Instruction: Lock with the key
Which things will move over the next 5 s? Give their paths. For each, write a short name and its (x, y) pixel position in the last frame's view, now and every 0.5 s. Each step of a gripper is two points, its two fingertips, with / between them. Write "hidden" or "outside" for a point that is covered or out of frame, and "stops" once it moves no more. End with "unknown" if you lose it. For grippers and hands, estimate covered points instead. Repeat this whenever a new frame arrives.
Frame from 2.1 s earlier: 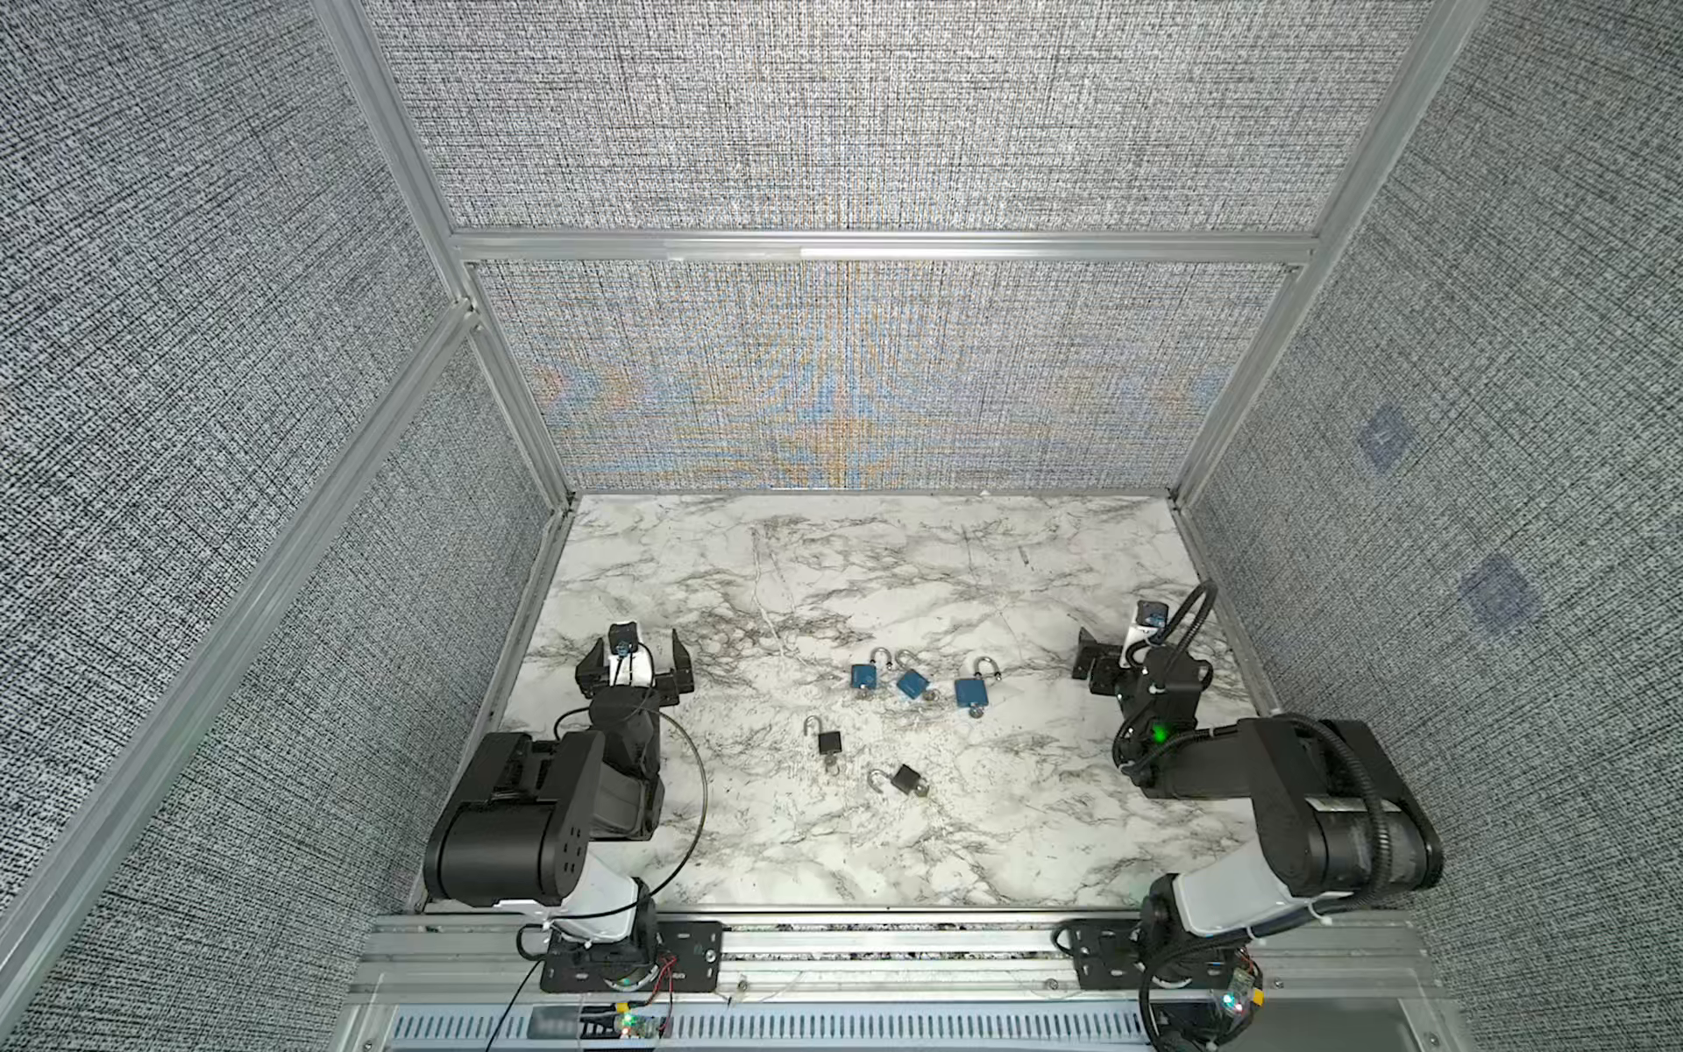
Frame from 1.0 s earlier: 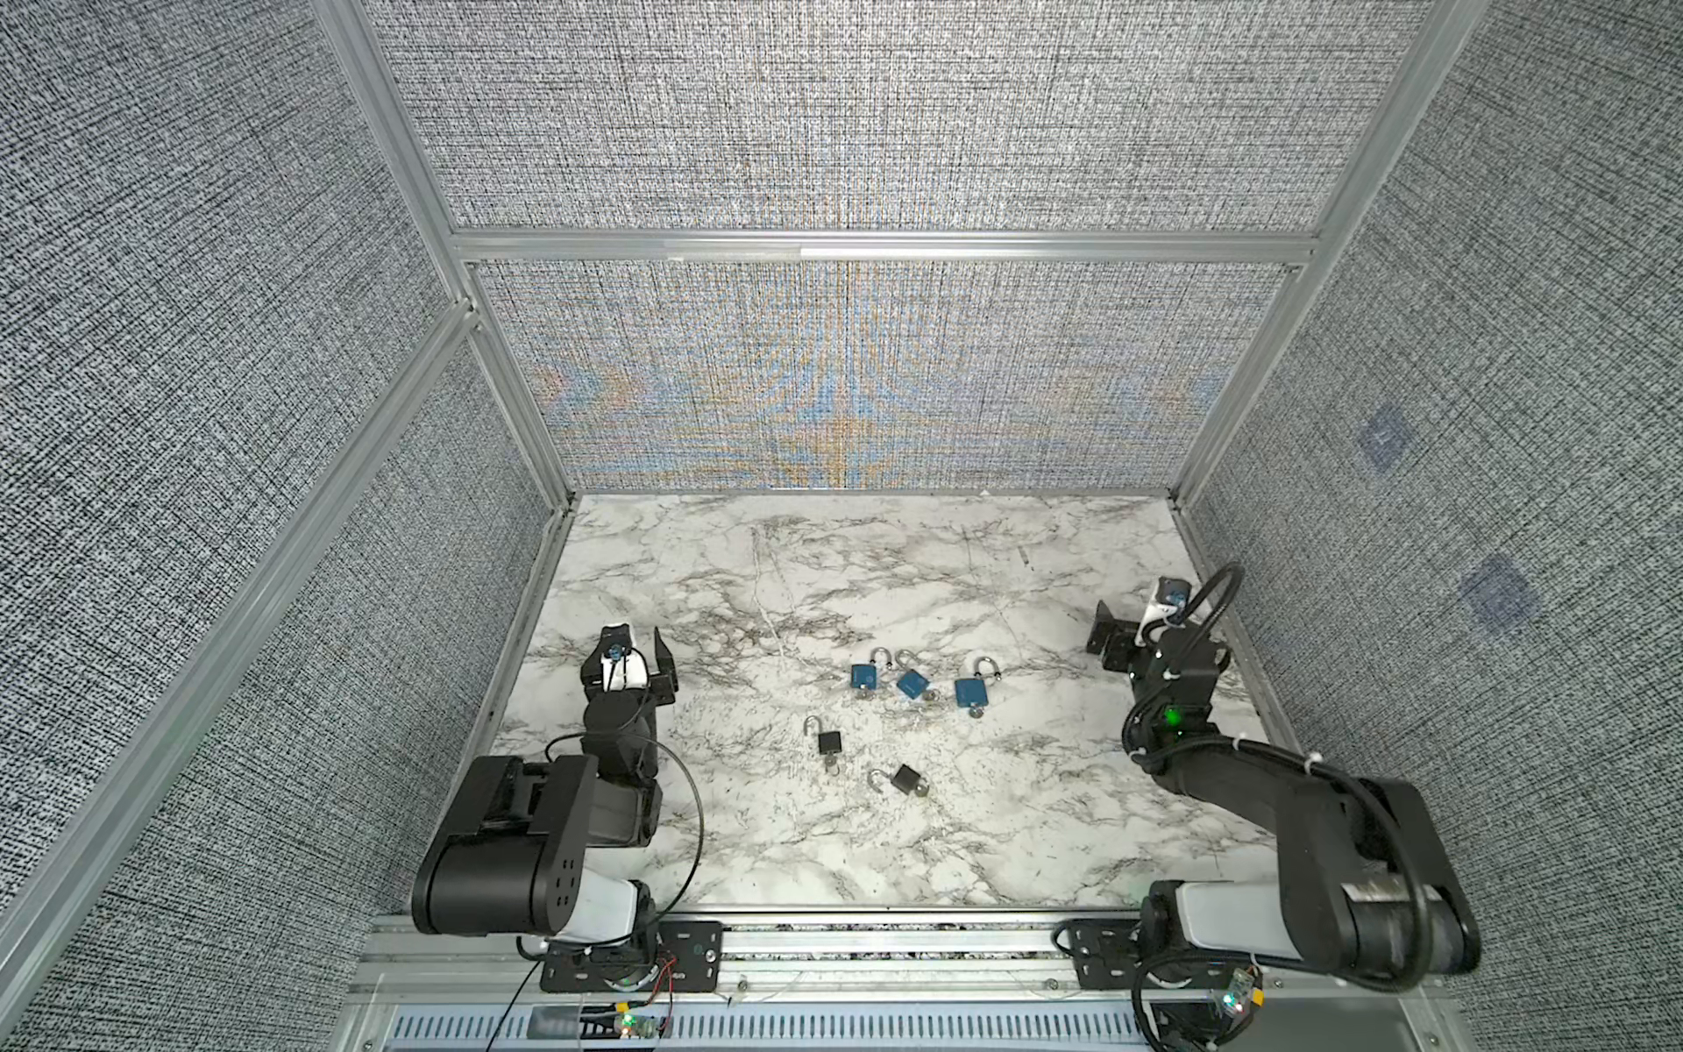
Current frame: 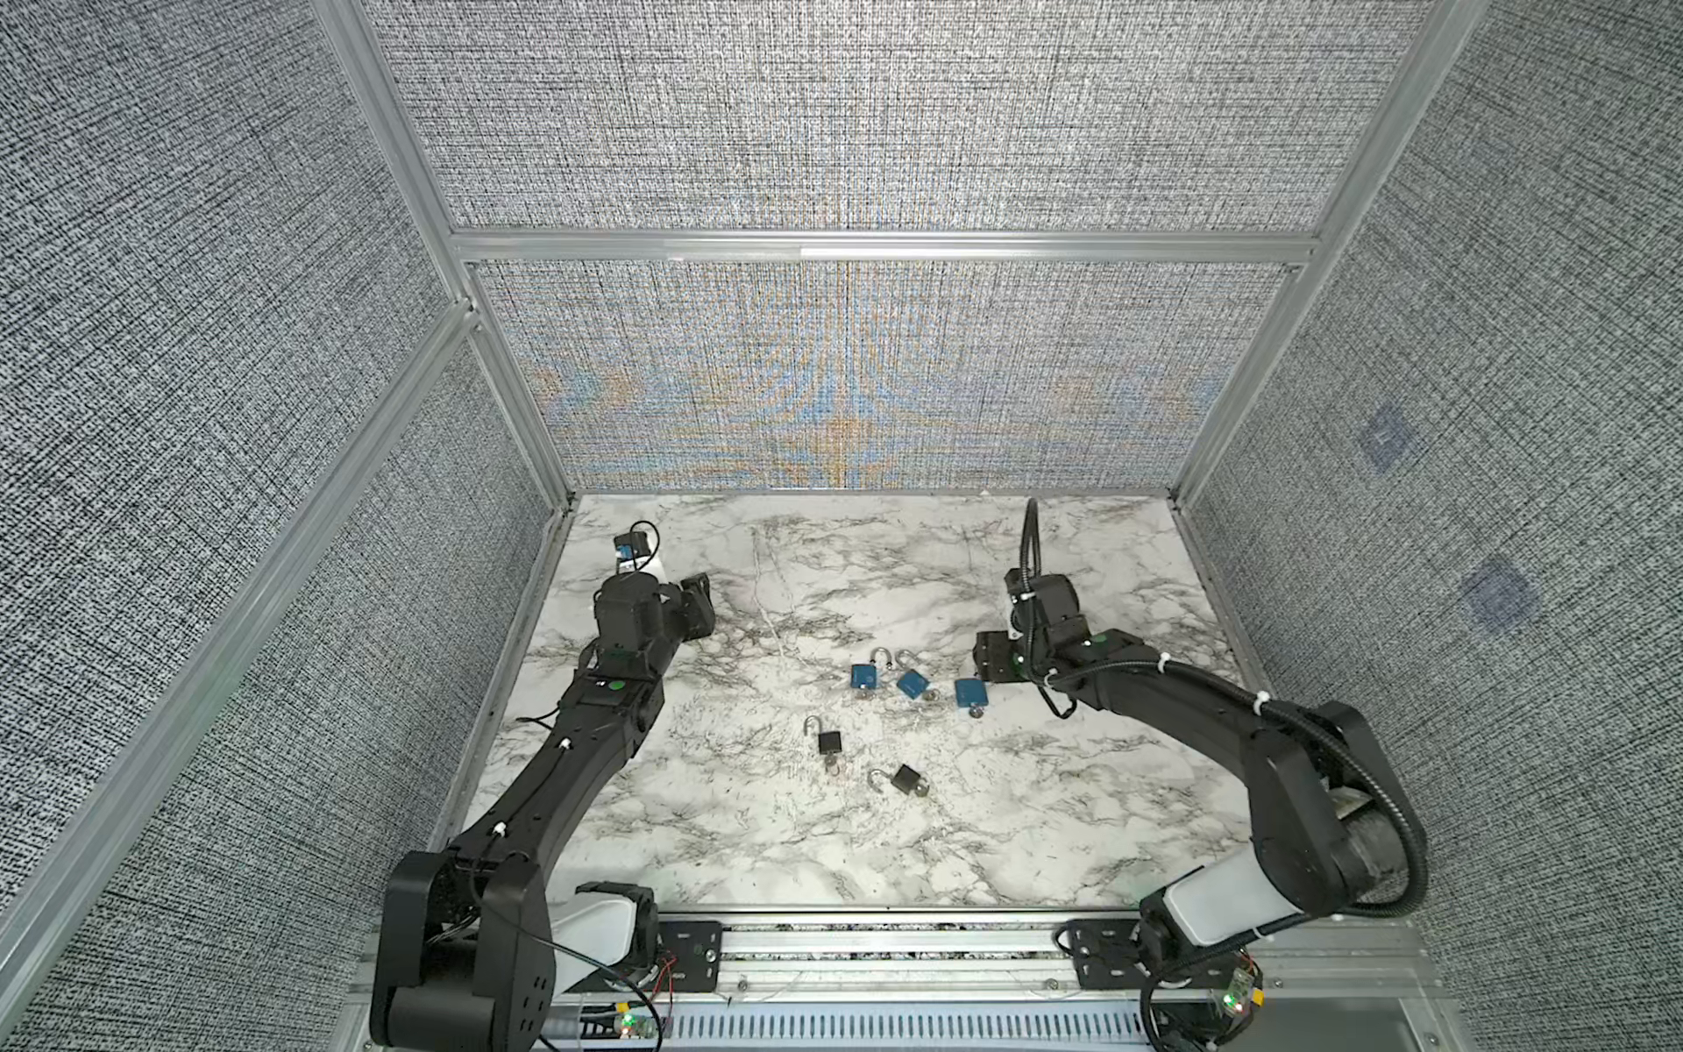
robot's left gripper: (674, 585)/(703, 578) (695, 596)/(722, 590) (697, 603)/(724, 596) (697, 603)/(725, 596) (694, 601)/(722, 594) (721, 588)/(743, 586) (779, 595)/(797, 595) (838, 610)/(857, 610) (881, 627)/(896, 627) (900, 638)/(914, 638) (913, 642)/(927, 642)
robot's right gripper: (977, 653)/(1021, 651) (952, 679)/(988, 678) (955, 691)/(985, 689) (956, 692)/(985, 689) (957, 690)/(982, 687) (955, 678)/(981, 675) (943, 670)/(967, 663) (920, 677)/(943, 668) stops

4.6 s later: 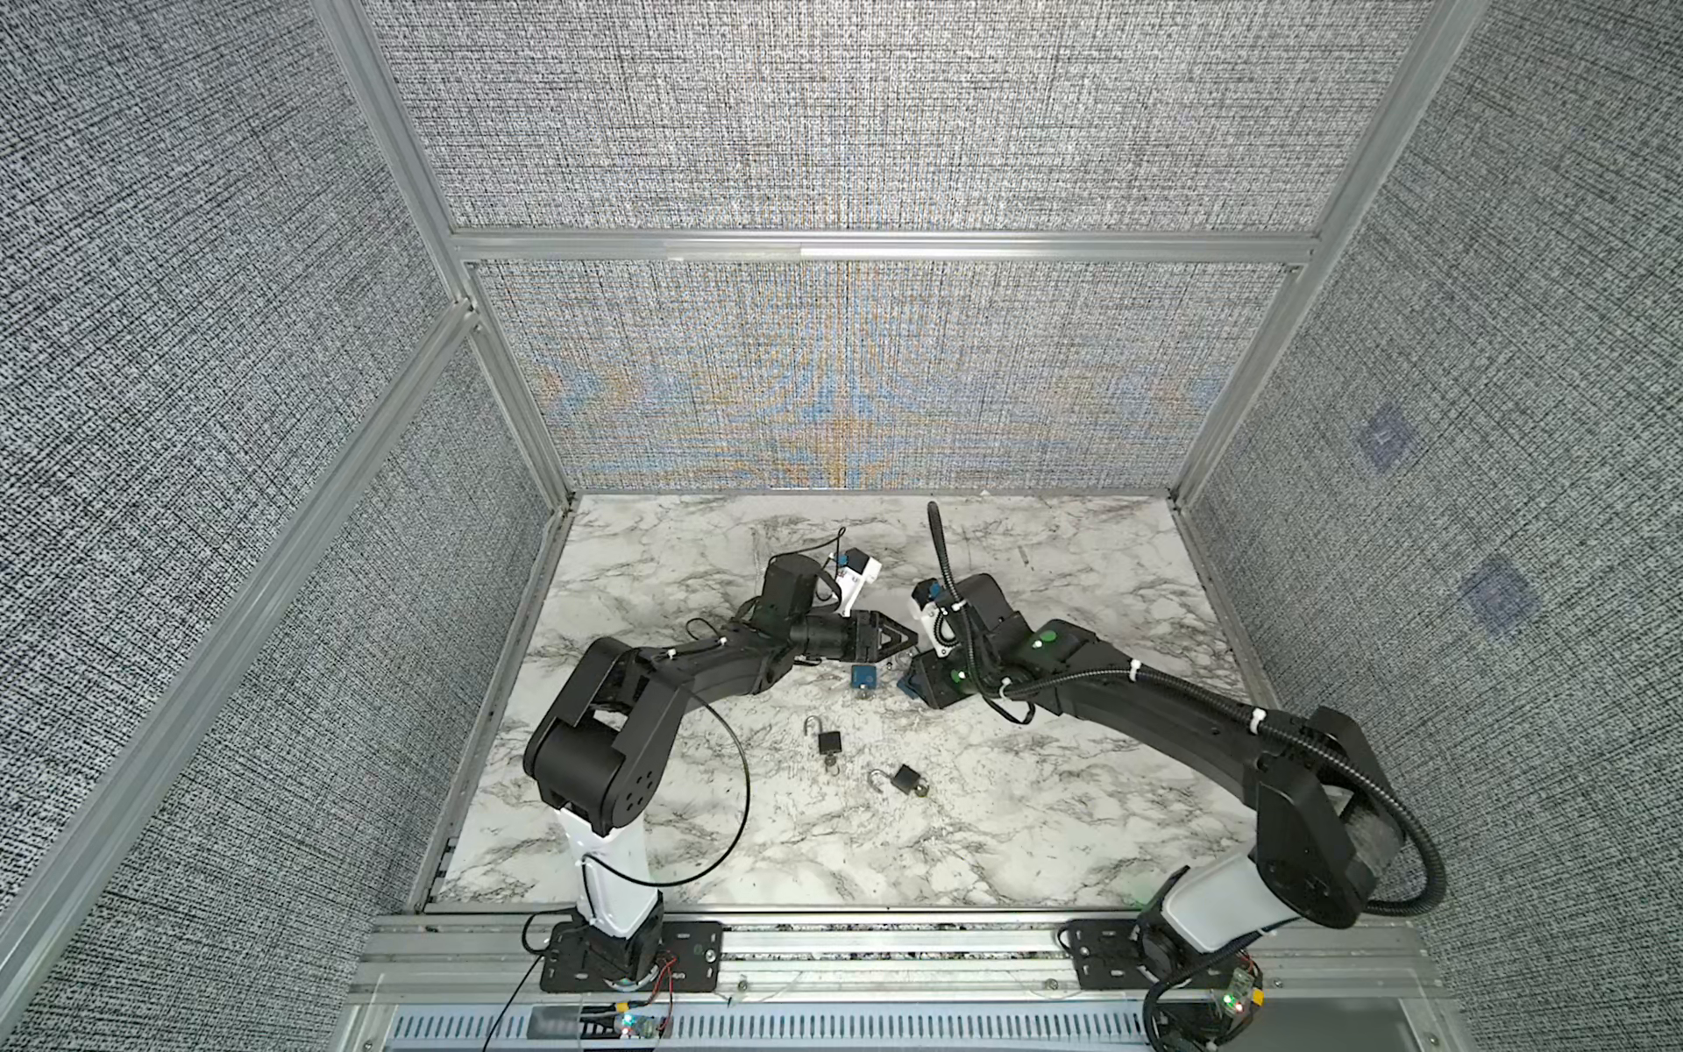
robot's left gripper: (902, 638)/(916, 639) (914, 642)/(928, 642) (922, 641)/(933, 641) (935, 642)/(936, 642) (929, 636)/(930, 636) (923, 607)/(925, 607) (925, 602)/(926, 602) (933, 595)/(934, 594) stops
robot's right gripper: (909, 679)/(932, 670) (908, 677)/(931, 667) (905, 679)/(928, 669) (905, 684)/(928, 674) (897, 679)/(935, 667) (960, 675)/(994, 673) (954, 670)/(982, 662) (943, 664)/(967, 653) (937, 653)/(956, 645) (934, 645)/(951, 638) (937, 640)/(944, 637)

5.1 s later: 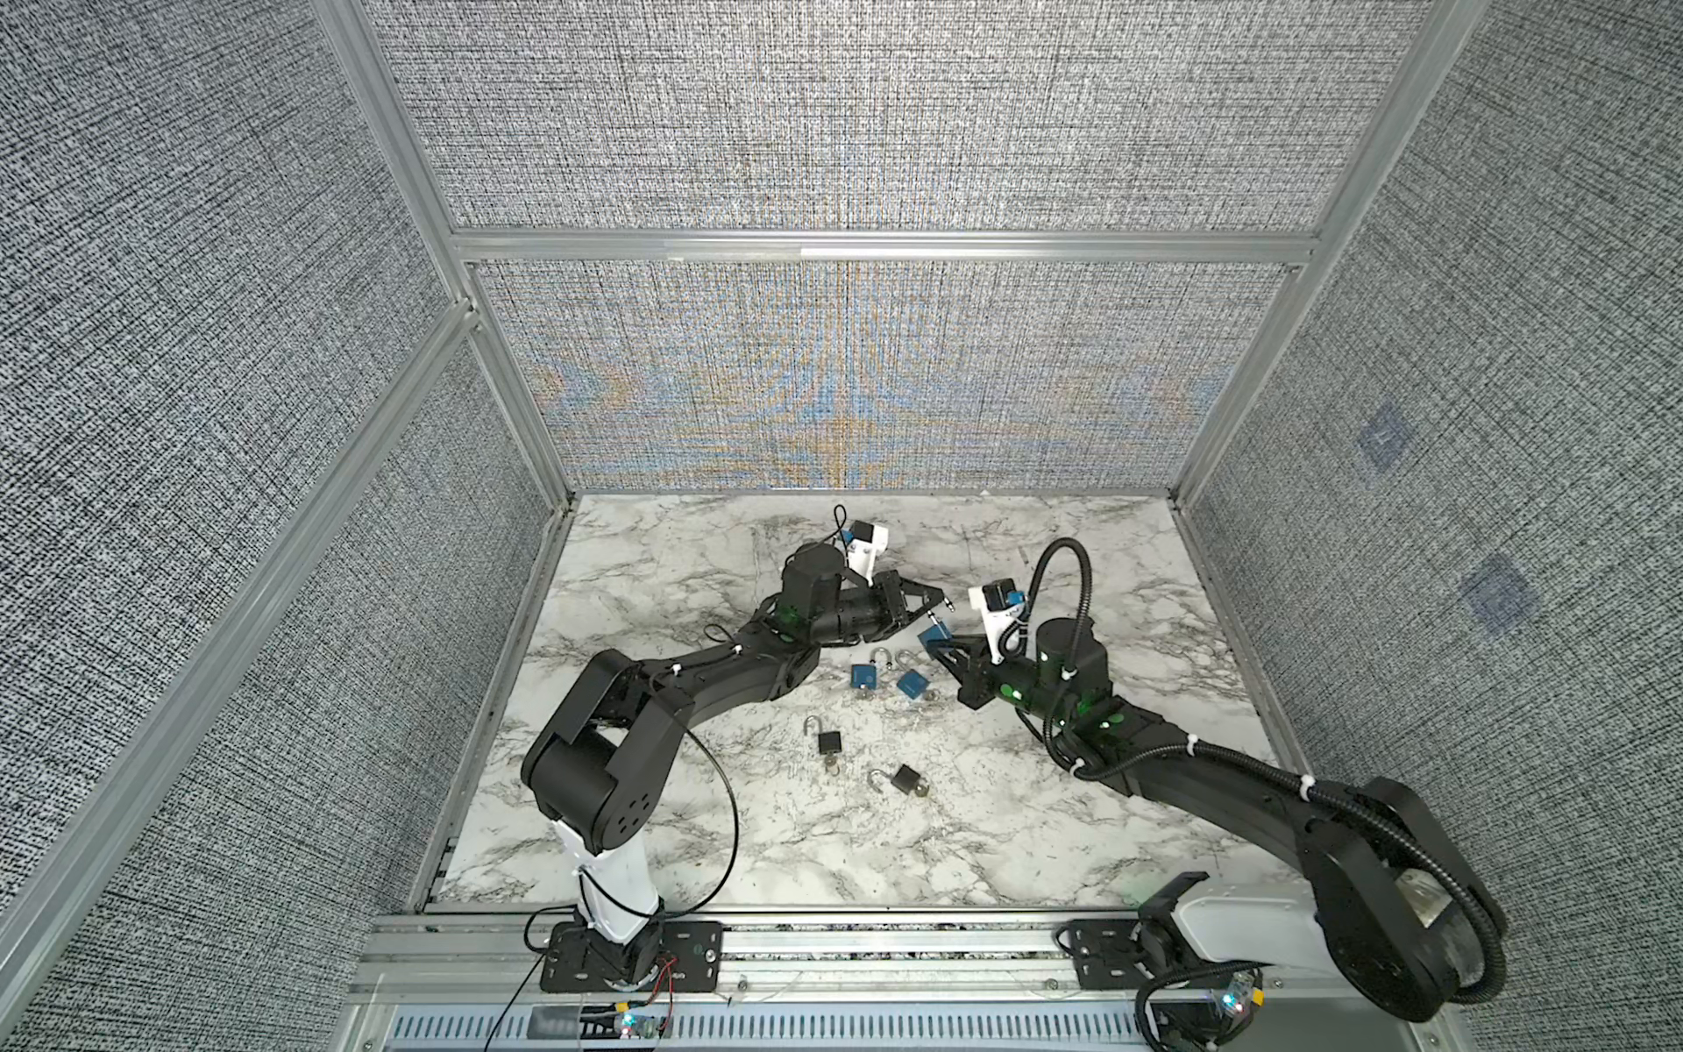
robot's left gripper: (941, 596)/(942, 595) (937, 594)/(939, 593) (895, 577)/(909, 574) (878, 590)/(898, 594) (906, 607)/(918, 614) (917, 622)/(923, 626) stops

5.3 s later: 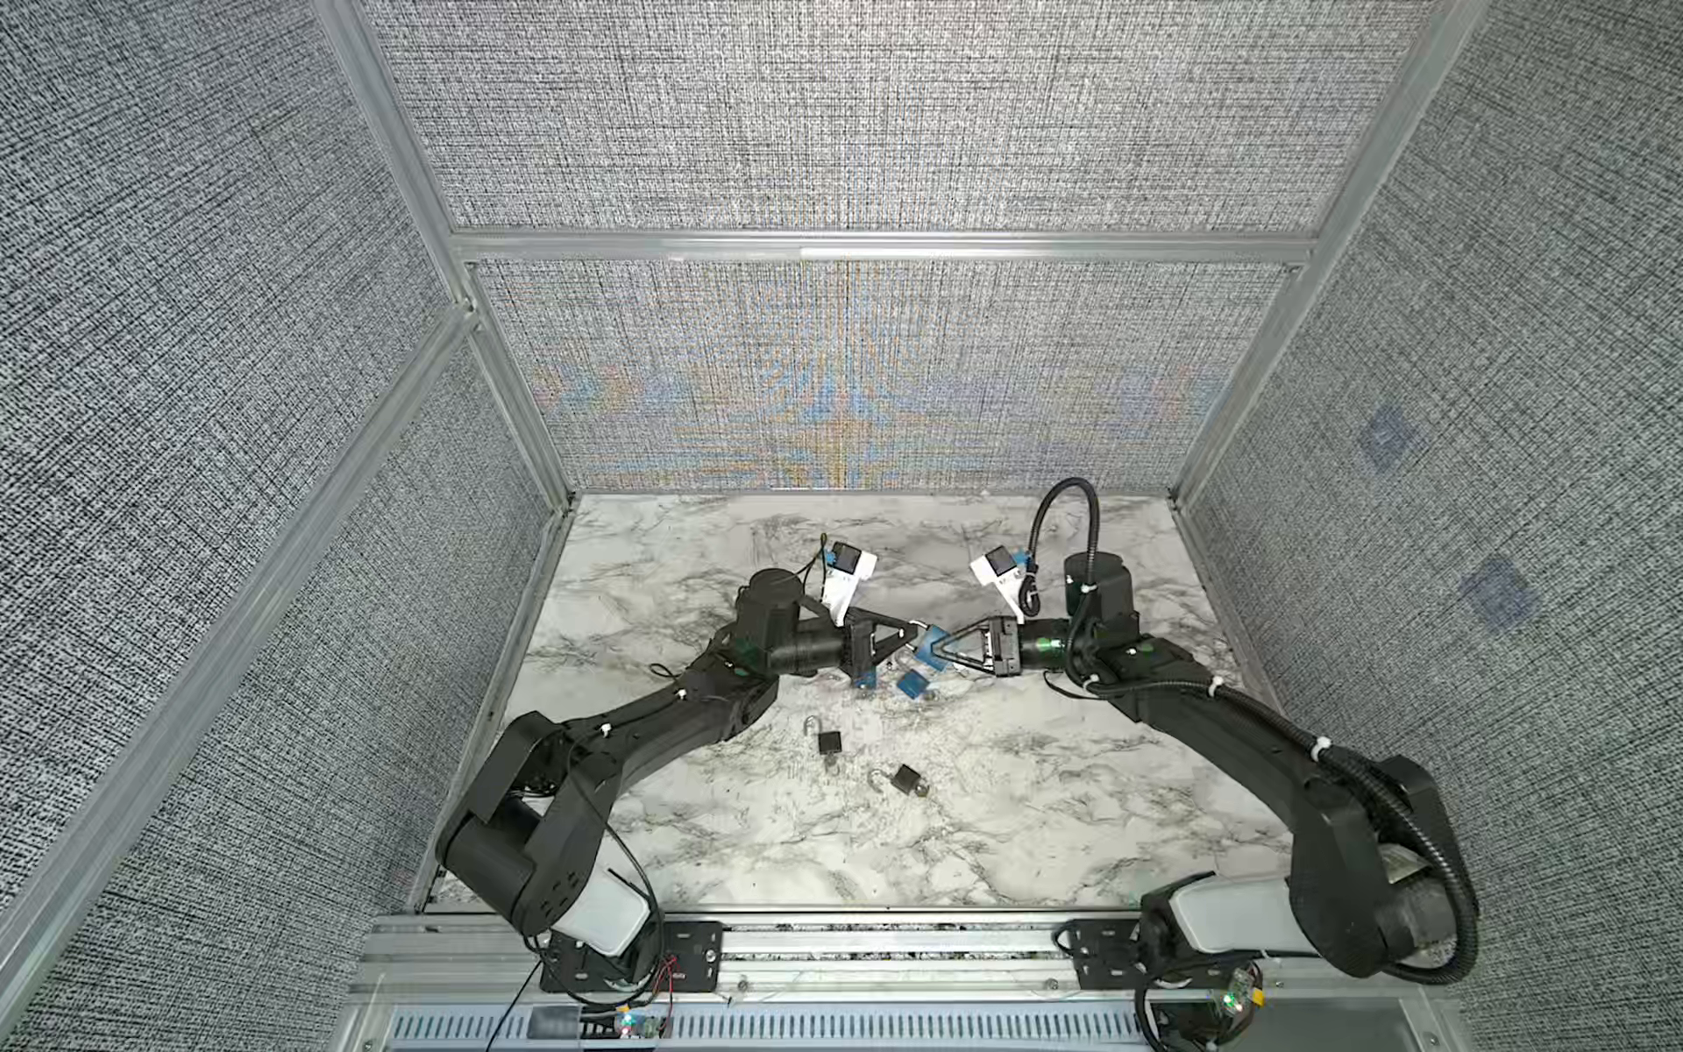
large blue padlock: (928, 644) (918, 634) (914, 626) (918, 621) (918, 621) (918, 621) (909, 619) (894, 615) (902, 613) (968, 644) (1009, 671)
silver key: (952, 665) (944, 652) (940, 641) (944, 634) (944, 634) (944, 634) (943, 634) (941, 634) (976, 605) (1062, 631) (1080, 653)
robot's left gripper: (917, 634)/(918, 635) (901, 629)/(902, 630) (894, 615)/(895, 615) (900, 607)/(901, 607) (901, 607)/(903, 607) (897, 604)/(899, 604) (892, 607)/(893, 607) (873, 602)/(875, 602) (888, 599)/(889, 599) (963, 628)/(964, 628) (1010, 654)/(1012, 655)
robot's right gripper: (930, 647)/(931, 647) (936, 645)/(943, 641) (953, 641)/(961, 637) (945, 633)/(947, 630) (940, 630)/(940, 629) (941, 631)/(941, 631) (940, 635)/(940, 635) (948, 636)/(948, 636) (984, 610)/(984, 611) (1067, 639)/(1068, 639) (1088, 658)/(1088, 658)

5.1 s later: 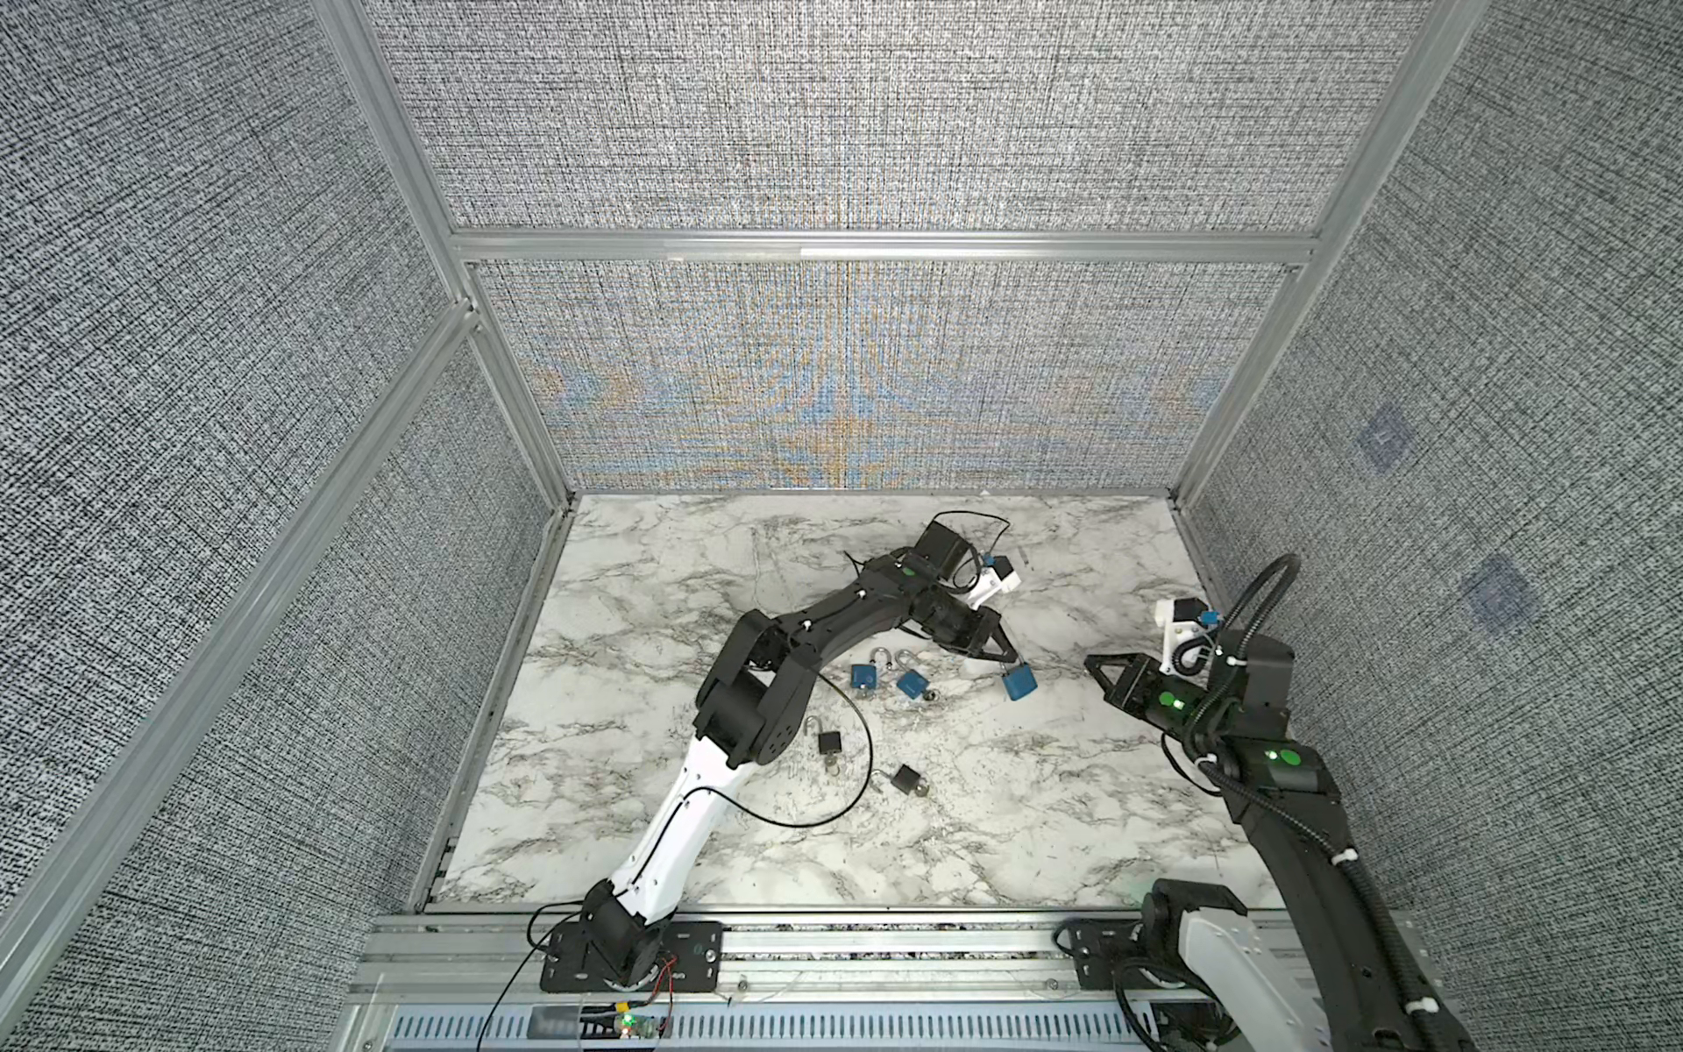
robot's left gripper: (1015, 657)/(1017, 658) (1033, 669)/(1034, 669) (1034, 672)/(1035, 672) (1016, 652)/(1025, 652) (983, 617)/(993, 619) (918, 622)/(928, 626) (885, 633)/(895, 638) (879, 639)/(890, 644) (881, 641)/(892, 646) (880, 643)/(891, 648) (853, 638)/(866, 642)
robot's right gripper: (1088, 660)/(1089, 660) (1083, 665)/(1083, 665) (1074, 666)/(1074, 667) (1070, 669)/(1070, 669) (1074, 677)/(1075, 678) (1060, 676)/(1061, 677) (1064, 673)/(1064, 673) (1065, 679)/(1066, 680) (1055, 681)/(1055, 681) (1051, 676)/(1059, 680) (1026, 659)/(1039, 662)

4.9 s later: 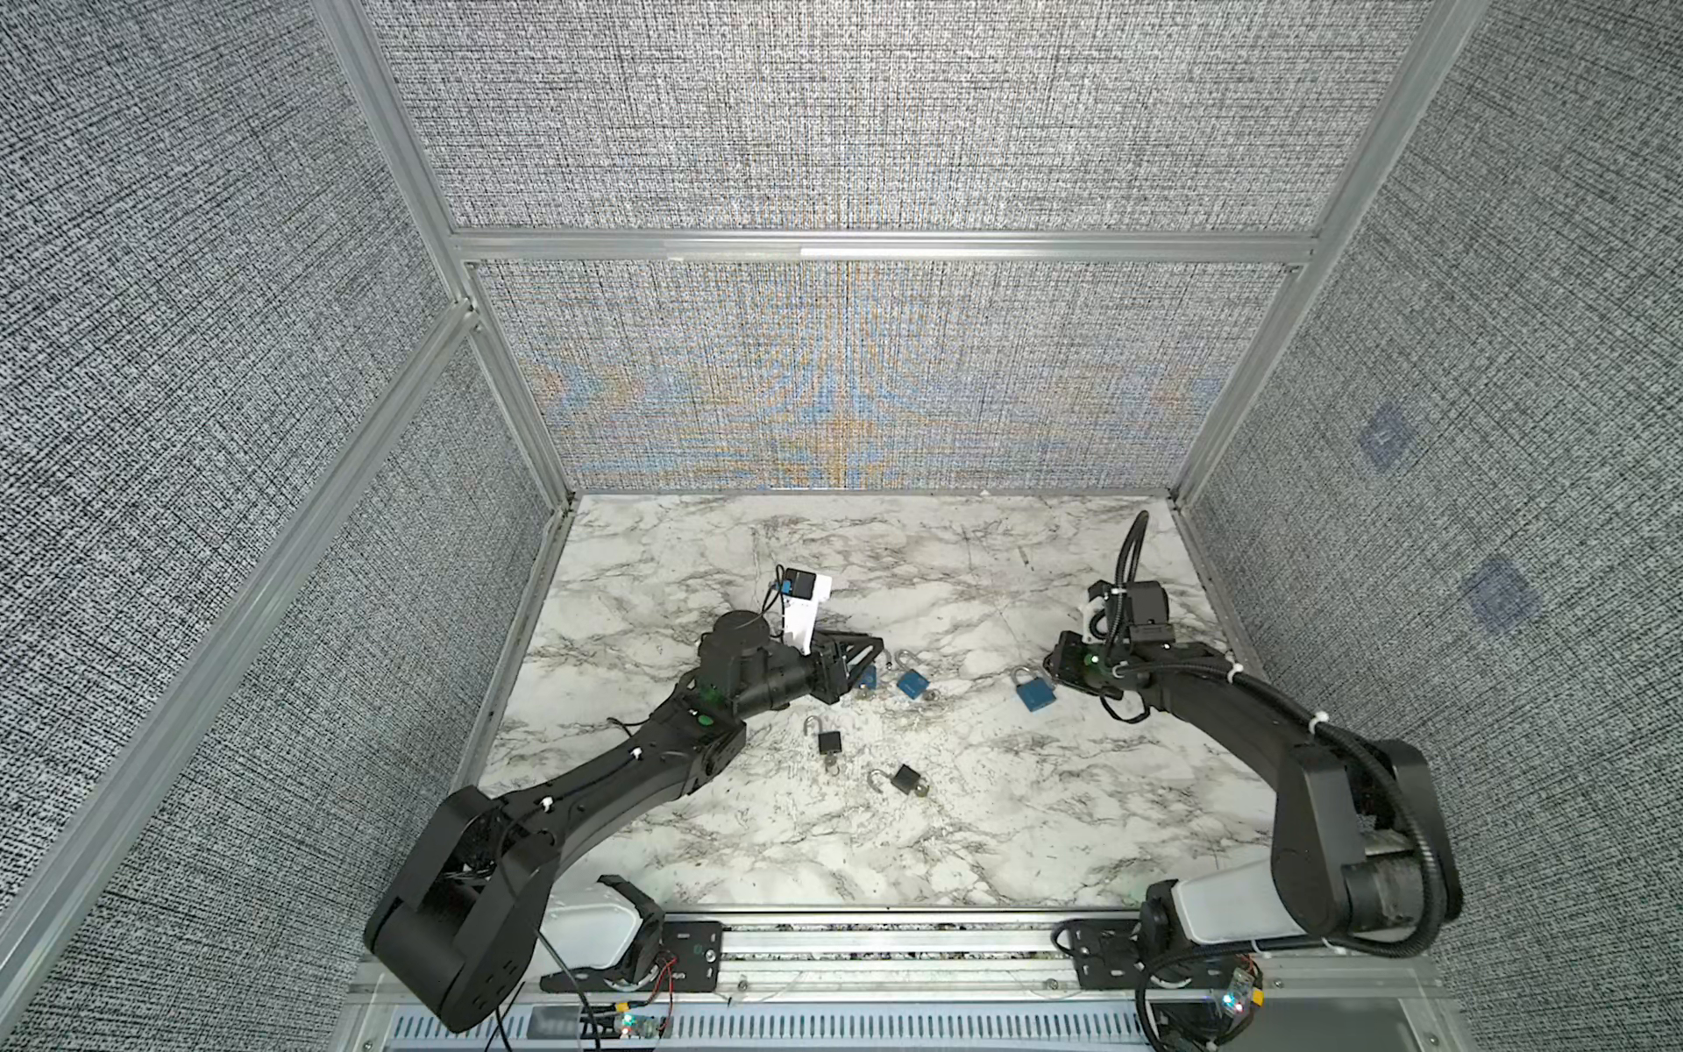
robot's left gripper: (869, 639)/(880, 643) (815, 642)/(828, 642) (806, 641)/(817, 639) (811, 634)/(823, 631) (814, 641)/(825, 638) (813, 644)/(824, 641) (814, 649)/(824, 646) (815, 647)/(825, 645) (817, 647)/(827, 645) (844, 660)/(853, 658) (859, 664)/(868, 662)
robot's right gripper: (1044, 663)/(1053, 666) (953, 655)/(977, 652) (908, 671)/(930, 662) (901, 687)/(922, 677) (898, 691)/(918, 679) (896, 689)/(918, 676) (902, 695)/(924, 682) (902, 691)/(918, 682) (896, 690)/(912, 680) (875, 694)/(890, 683) (871, 695)/(886, 683)

